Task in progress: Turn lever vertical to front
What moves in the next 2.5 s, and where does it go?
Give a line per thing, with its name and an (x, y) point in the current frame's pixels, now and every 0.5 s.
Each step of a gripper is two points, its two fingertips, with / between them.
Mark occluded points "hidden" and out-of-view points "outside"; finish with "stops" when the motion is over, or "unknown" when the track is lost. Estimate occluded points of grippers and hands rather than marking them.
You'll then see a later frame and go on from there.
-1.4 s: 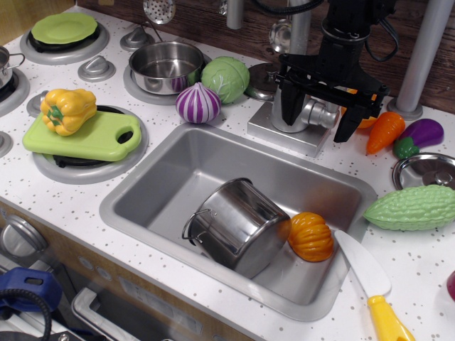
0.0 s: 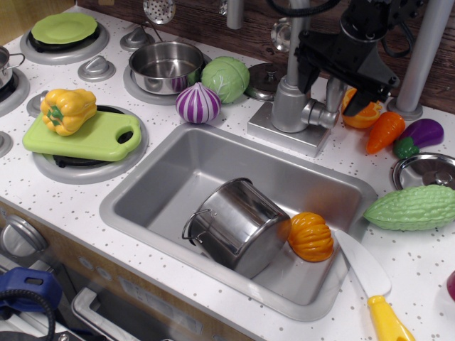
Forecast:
silver faucet lever: (333, 98) (333, 98) (332, 99) (328, 108) (323, 121) (321, 128)
black gripper: (303, 92)/(348, 116) (317, 86)/(347, 102) (323, 84)/(346, 95) (315, 104)/(337, 113) (305, 135)/(327, 143) (303, 143)/(326, 151)

